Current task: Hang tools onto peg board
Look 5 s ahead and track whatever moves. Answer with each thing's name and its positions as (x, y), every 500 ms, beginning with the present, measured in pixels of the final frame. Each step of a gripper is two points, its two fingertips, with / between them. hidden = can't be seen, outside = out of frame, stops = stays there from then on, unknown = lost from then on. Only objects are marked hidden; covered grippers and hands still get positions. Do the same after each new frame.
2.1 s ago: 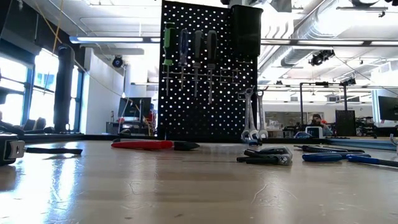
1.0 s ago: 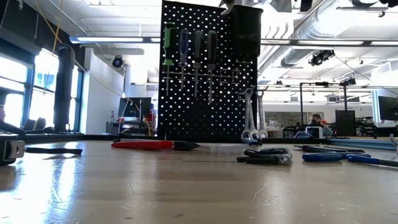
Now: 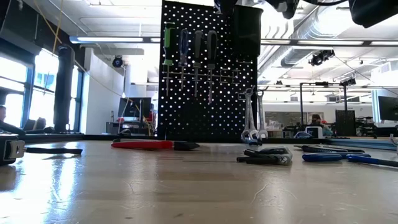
robot's left gripper: outside outside outside outside/(239, 3) outside/(233, 2) outside outside outside outside outside outside

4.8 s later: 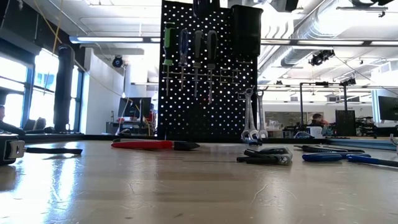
silver combination wrench: hidden hidden hidden hidden hidden hidden (243, 57) (266, 147) (269, 149) (267, 149) (264, 149)
robot's left gripper: outside outside outside outside outside outside outside (227, 14)/(227, 14) (236, 69)/(236, 69) (244, 127)/(246, 129) (241, 135)/(243, 136)
robot's right gripper: outside outside outside outside outside outside outside outside (285, 83)/(285, 83) (283, 130)/(283, 129) (279, 155)/(279, 154)

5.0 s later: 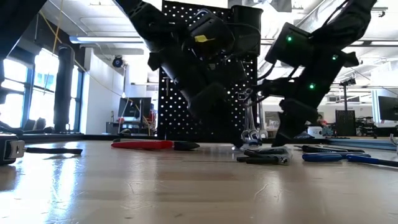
robot's left gripper: (241, 135)/(243, 136) (238, 142)/(238, 144) (238, 144)/(237, 148) (240, 140)/(239, 145) (246, 138)/(244, 143) (244, 148)/(244, 149) (236, 164)/(236, 164) (236, 165)/(236, 165) (235, 166)/(235, 166) (232, 164)/(232, 164) (233, 157)/(233, 157)
robot's right gripper: (279, 155)/(279, 154) (276, 154)/(276, 154) (276, 154)/(276, 154) (275, 154)/(276, 154) (275, 154)/(275, 154) (275, 154)/(275, 153) (276, 120)/(273, 120) (278, 137)/(271, 136) (279, 152)/(272, 149) (292, 164)/(287, 164) (289, 158)/(287, 159)

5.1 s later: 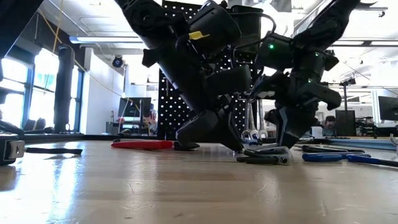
silver combination wrench: (265, 147) (261, 133) (269, 114) (284, 93) (293, 82) (292, 88) (291, 94) (288, 95) (284, 96) (279, 98) (264, 110)
robot's left gripper: (233, 153)/(233, 153) (206, 123)/(206, 124) (216, 98)/(216, 98) (239, 79)/(239, 80) (248, 72)/(248, 72) (248, 72)/(248, 72) (248, 72)/(248, 72) (249, 71)/(249, 71) (251, 70)/(251, 70) (257, 63)/(257, 63) (255, 64)/(255, 64)
robot's right gripper: (288, 156)/(286, 156) (279, 142)/(278, 142) (266, 99)/(266, 100) (289, 73)/(290, 74) (294, 94)/(295, 94) (288, 96)/(289, 96) (288, 99)/(289, 99) (288, 104)/(289, 104) (283, 102)/(284, 102) (278, 103)/(279, 103) (272, 110)/(275, 110)

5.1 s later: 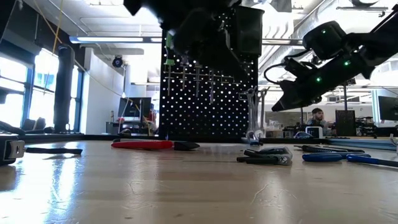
robot's left gripper: (250, 68)/(250, 68) (242, 73)/(242, 73) (235, 91)/(235, 91) (238, 127)/(238, 128) (260, 110)/(260, 111) (270, 121)/(270, 121) (272, 121)/(272, 121) (277, 110)/(277, 110) (275, 109)/(275, 109) (269, 117)/(270, 116) (262, 128)/(263, 128)
robot's right gripper: (272, 109)/(275, 109) (273, 113)/(277, 113) (273, 112)/(276, 112) (295, 131)/(297, 131) (326, 136)/(329, 136) (324, 141)/(328, 141) (320, 160)/(323, 158) (321, 160)/(322, 159) (312, 133)/(312, 133) (309, 128)/(308, 127) (314, 137)/(309, 136)

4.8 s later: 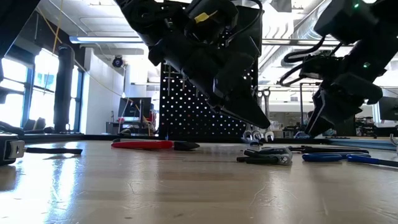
black-handled pliers: (329, 150) (329, 150) (329, 150) (330, 150) (332, 150) (335, 150) (340, 150) (342, 151) (299, 146) (280, 148) (277, 151)
blue-handled tool: (352, 159) (352, 159) (352, 159) (352, 159) (352, 159) (352, 159) (352, 159) (348, 162) (336, 166) stops
dark grey slip-joint pliers: (264, 159) (264, 159) (264, 159) (264, 159) (264, 159) (264, 159) (264, 159) (264, 159) (250, 159) (244, 159) (242, 160)
black and silver adjustable wrench: (268, 152) (268, 152) (268, 152) (268, 152) (268, 152) (268, 152) (268, 152) (268, 152) (252, 152) (244, 152) (239, 152)
robot's left gripper: (268, 117)/(269, 117) (268, 139)/(270, 139) (270, 134)/(271, 135) (274, 139)/(275, 139) (272, 149)/(272, 149) (273, 151)/(273, 151) (277, 161)/(277, 161) (276, 158)/(277, 159) (275, 155)/(275, 155) (273, 154)/(273, 154) (274, 150)/(274, 150)
robot's right gripper: (310, 134)/(307, 133) (319, 139)/(314, 139) (322, 141)/(315, 140) (323, 141)/(316, 140) (327, 138)/(320, 137) (339, 155)/(339, 161) (331, 151)/(333, 161) (326, 147)/(325, 153) (300, 148)/(300, 151) (297, 144)/(297, 148) (287, 143)/(289, 149)

